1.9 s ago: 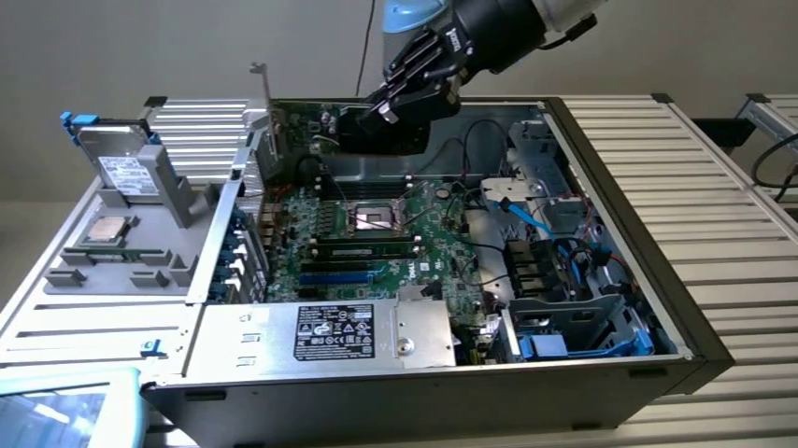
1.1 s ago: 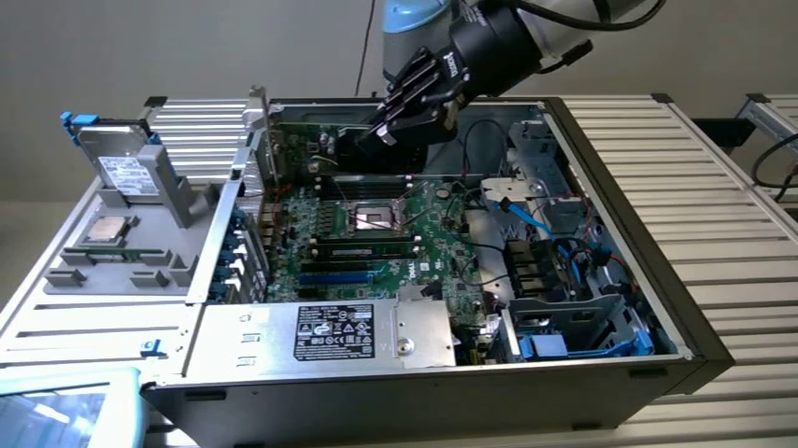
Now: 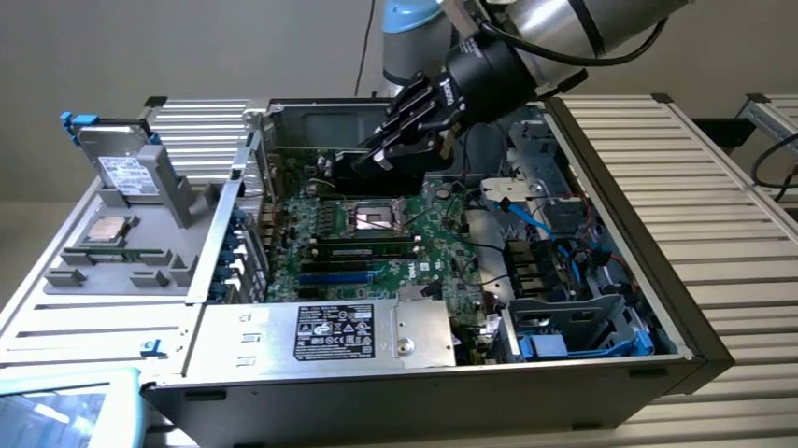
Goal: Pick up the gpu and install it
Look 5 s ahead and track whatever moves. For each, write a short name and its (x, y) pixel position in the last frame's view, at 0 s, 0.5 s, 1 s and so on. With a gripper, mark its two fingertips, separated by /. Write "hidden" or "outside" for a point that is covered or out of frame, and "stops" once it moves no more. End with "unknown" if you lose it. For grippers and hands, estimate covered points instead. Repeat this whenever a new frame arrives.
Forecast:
graphics card with black cooler: (343, 171) (341, 181) (339, 190) (337, 198) (334, 204) (334, 211) (335, 218) (337, 225) (338, 231) (339, 238) (340, 241)
gripper: (362, 160)/(362, 171) (360, 169)/(360, 180) (358, 178)/(358, 189) (355, 186)/(355, 197) (350, 192)/(350, 204) (350, 200)/(349, 211) (350, 208)/(349, 220) (350, 216)/(349, 228) (349, 222)/(348, 234) (348, 226)/(347, 238) (348, 229)/(347, 241)

